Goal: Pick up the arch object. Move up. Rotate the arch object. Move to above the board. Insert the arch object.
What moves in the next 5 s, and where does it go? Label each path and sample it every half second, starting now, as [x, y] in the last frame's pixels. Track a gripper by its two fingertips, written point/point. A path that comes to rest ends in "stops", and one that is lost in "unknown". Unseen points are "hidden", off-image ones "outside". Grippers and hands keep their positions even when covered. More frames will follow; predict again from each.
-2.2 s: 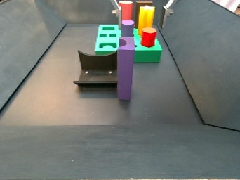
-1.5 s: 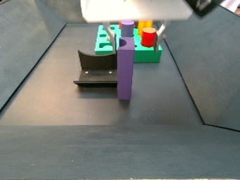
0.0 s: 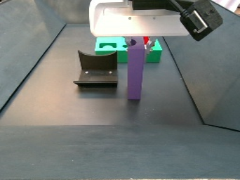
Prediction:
purple arch block: [136, 68] [142, 47] [149, 26] [153, 21] [151, 37] [148, 49] [147, 52] stops
gripper: [130, 62]/[145, 62] [131, 45]/[147, 45] [143, 18]/[159, 18] [149, 7]/[164, 7] [146, 30]/[160, 29] [138, 45]/[162, 45] [136, 31]/[166, 31] [138, 16]/[171, 17] [139, 15]/[172, 20] [141, 13]/[170, 22] [145, 12]/[166, 23]

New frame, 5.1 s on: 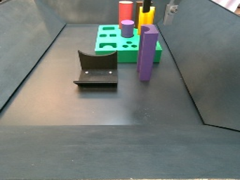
purple arch block: [147, 52] [147, 52] [147, 52] [145, 45] [142, 36] [140, 27] [138, 10] hidden hidden hidden hidden
gripper: [146, 12]/[165, 23] [151, 12]/[160, 24] [152, 19]/[158, 31] [149, 38]/[154, 51] [147, 33]/[149, 38] [144, 11]/[147, 15] outside outside outside outside outside

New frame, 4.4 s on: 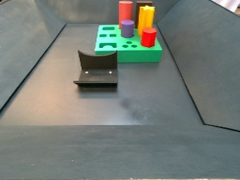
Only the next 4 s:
purple arch block: hidden hidden hidden hidden [121, 0] [115, 13] [110, 24] [110, 29] [109, 32]
gripper: outside outside outside outside outside [108, 2]/[120, 2] [98, 12]/[109, 12] [104, 15]/[115, 15] [104, 26]/[115, 26]

